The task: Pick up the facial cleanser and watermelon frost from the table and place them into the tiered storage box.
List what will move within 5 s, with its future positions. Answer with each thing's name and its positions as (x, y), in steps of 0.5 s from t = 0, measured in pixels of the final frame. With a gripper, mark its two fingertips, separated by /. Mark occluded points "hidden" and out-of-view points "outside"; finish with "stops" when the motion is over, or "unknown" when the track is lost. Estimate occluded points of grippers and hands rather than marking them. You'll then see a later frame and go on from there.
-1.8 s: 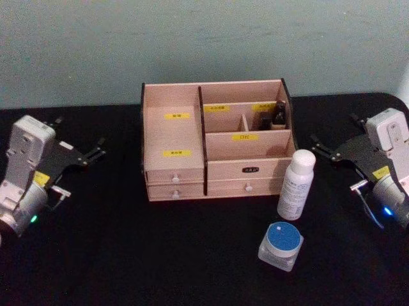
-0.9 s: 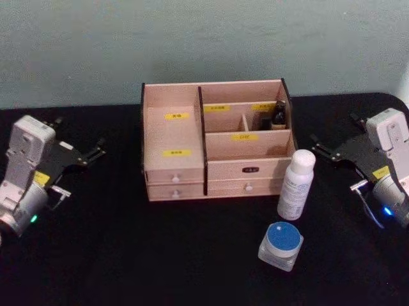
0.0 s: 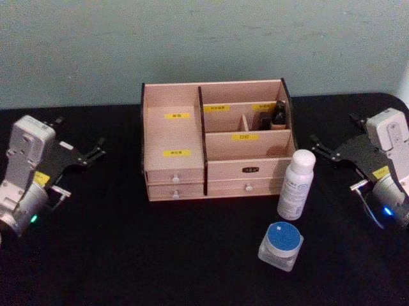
robot's right gripper: (315, 137)/(352, 116) (315, 137)/(352, 116) (333, 156)/(371, 135) (342, 200)/(379, 178) (311, 198)/(345, 177) (291, 189)/(323, 169) (281, 188)/(313, 168) (280, 189)/(312, 170) (282, 187)/(309, 171) (286, 184)/(305, 173) (286, 184)/(305, 173)

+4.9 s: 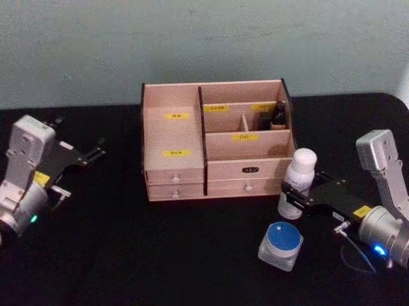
white spray bottle: (297, 184) (301, 169) (296, 142) (275, 107) (253, 92) (241, 87) (235, 89) (231, 97) (231, 106) (231, 112) (230, 114)
robot's right gripper: (286, 184)/(305, 173) (288, 179)/(307, 167) (287, 141)/(308, 127) (261, 108)/(280, 94) (240, 91)/(258, 79) (229, 89)/(247, 77) (223, 89)/(241, 77) (221, 97)/(238, 85) (220, 110)/(237, 98) (220, 112)/(237, 100) (216, 114)/(241, 98)

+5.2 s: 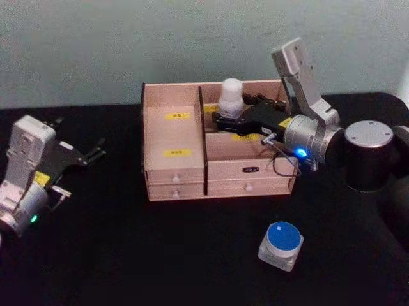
robot's right gripper: (215, 116)/(244, 97) (217, 111)/(246, 91) (242, 136)/(271, 112) (264, 199)/(290, 170) (274, 236)/(297, 202) (273, 248)/(294, 214) (275, 251)/(297, 217) (273, 254)/(295, 221) (273, 255)/(295, 221) (273, 254)/(295, 221) (275, 249)/(291, 225)

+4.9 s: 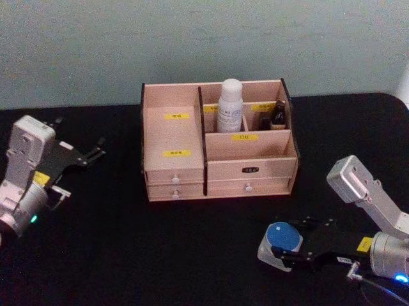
clear jar with blue lid: (281, 246) (280, 242) (279, 238) (263, 194) (233, 146) (203, 123) (186, 124) (173, 125) (172, 127) stops
robot's right gripper: (275, 249)/(291, 225) (275, 249)/(291, 225) (275, 241)/(291, 217) (262, 201)/(279, 177) (231, 145)/(248, 121) (192, 116)/(209, 95) (171, 119)/(187, 99) (167, 126)/(183, 107) (167, 127)/(183, 108) (165, 130)/(186, 104) (162, 121)/(184, 93)

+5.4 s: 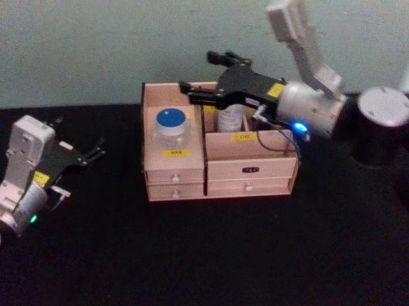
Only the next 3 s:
robot's right gripper: (184, 84)/(211, 55) (290, 85)/(330, 69) (321, 130)/(362, 123) (312, 151)/(351, 145) stops

